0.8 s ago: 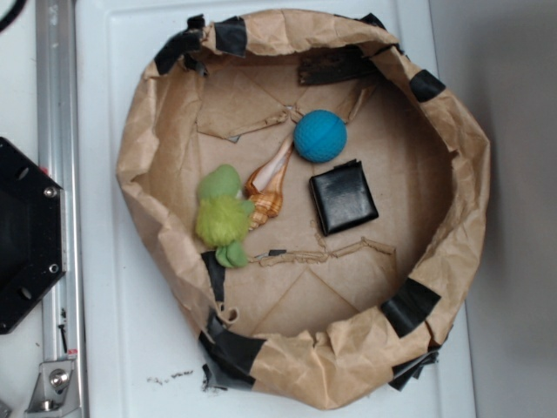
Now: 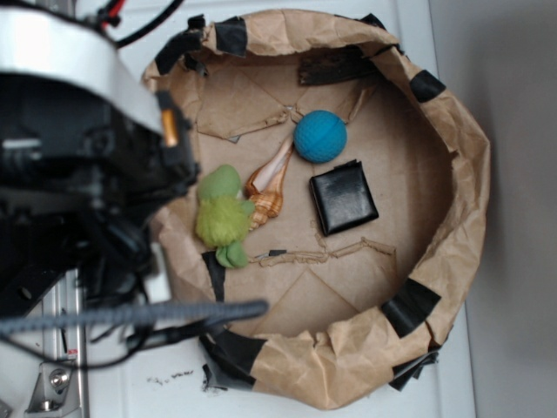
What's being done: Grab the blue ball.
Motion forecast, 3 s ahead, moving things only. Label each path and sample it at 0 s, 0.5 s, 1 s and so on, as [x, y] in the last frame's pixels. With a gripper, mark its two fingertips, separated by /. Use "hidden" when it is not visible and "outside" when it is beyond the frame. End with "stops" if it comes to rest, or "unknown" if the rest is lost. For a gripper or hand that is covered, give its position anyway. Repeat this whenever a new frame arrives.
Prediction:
blue ball: [320, 136] [320, 136] hidden [312, 104] [319, 108] [302, 146] [292, 169]
black leather wallet: [344, 198] [344, 198] [346, 195] [350, 187] [359, 201] [357, 215] [356, 223]
brown paper bag bin with black tape: [305, 207] [305, 207] [302, 202] [310, 204] [317, 211] [309, 210] [305, 209]
robot's right gripper: [120, 126]/[143, 240] [253, 115]/[312, 178] [285, 101]/[344, 149] [269, 61]/[328, 105] [306, 62]/[350, 108] [300, 87]/[327, 127] [295, 158]/[305, 210]

